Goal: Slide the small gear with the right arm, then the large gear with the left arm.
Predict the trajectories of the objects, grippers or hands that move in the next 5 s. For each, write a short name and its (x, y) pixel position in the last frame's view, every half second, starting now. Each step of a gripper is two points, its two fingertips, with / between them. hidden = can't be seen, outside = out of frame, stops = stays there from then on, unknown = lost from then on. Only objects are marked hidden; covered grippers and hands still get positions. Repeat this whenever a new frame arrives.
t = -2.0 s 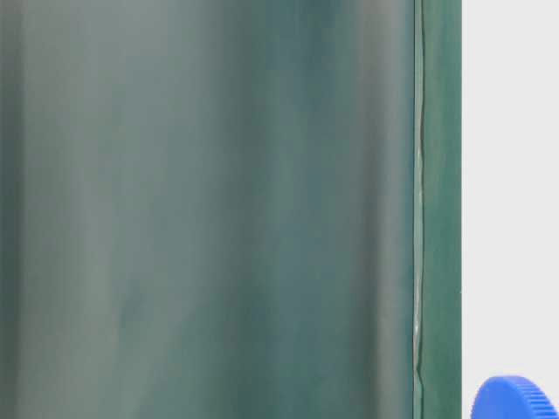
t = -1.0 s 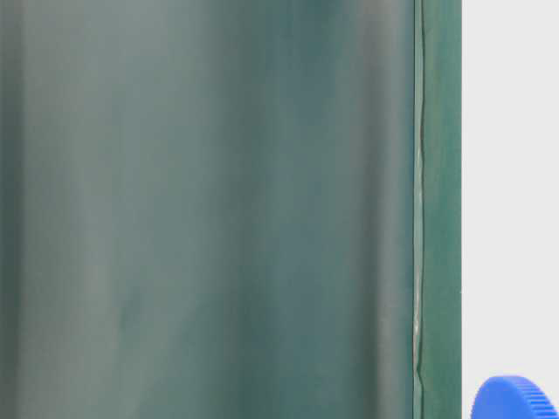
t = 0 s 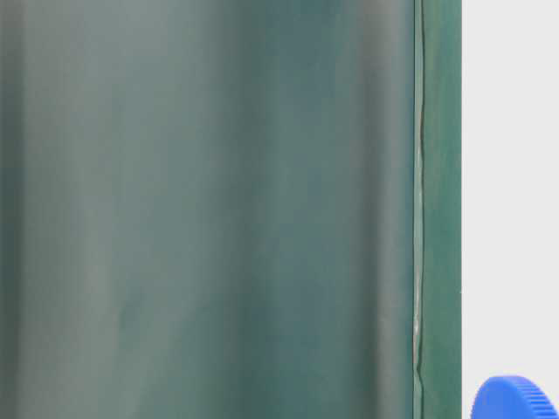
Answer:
small blue gear: hidden hidden hidden (503, 3) (512, 60) (520, 230) (522, 300) (522, 306) (522, 289) (514, 122) hidden
right gripper: outside outside outside outside (487, 80)/(489, 70) (492, 237)/(494, 226) (493, 307)/(496, 297) (493, 314)/(496, 304) (493, 296)/(497, 286) (485, 128)/(488, 119) outside

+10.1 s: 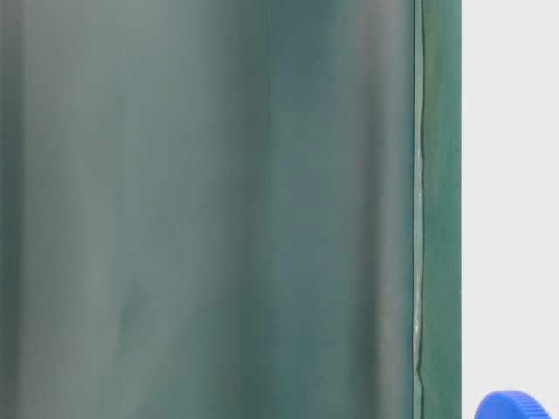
large blue gear: (511, 409) (514, 407) (511, 287) (508, 167) (511, 78) (514, 51) (514, 51) (514, 51) (515, 140) (513, 287) (510, 400)
left gripper: outside outside outside (473, 111)/(477, 119) (481, 59)/(486, 68) (486, 23)/(492, 31) (486, 23)/(492, 31) (487, 23)/(492, 32) (486, 125)/(491, 134) outside outside

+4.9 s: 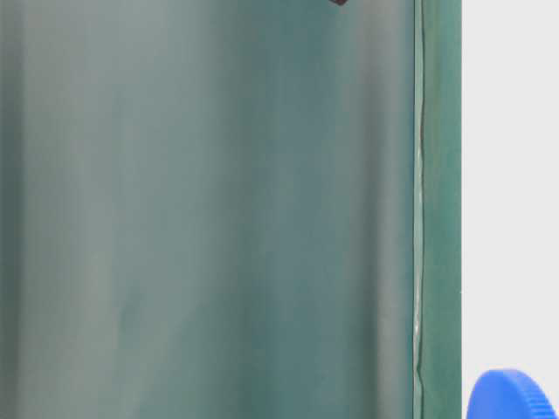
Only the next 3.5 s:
right gripper: (341, 4)/(346, 0) (348, 15)/(356, 6) (348, 15)/(356, 6) (348, 15)/(356, 6) (348, 15)/(356, 6) (345, 14)/(354, 6) (341, 13)/(351, 5) (337, 12)/(347, 4)

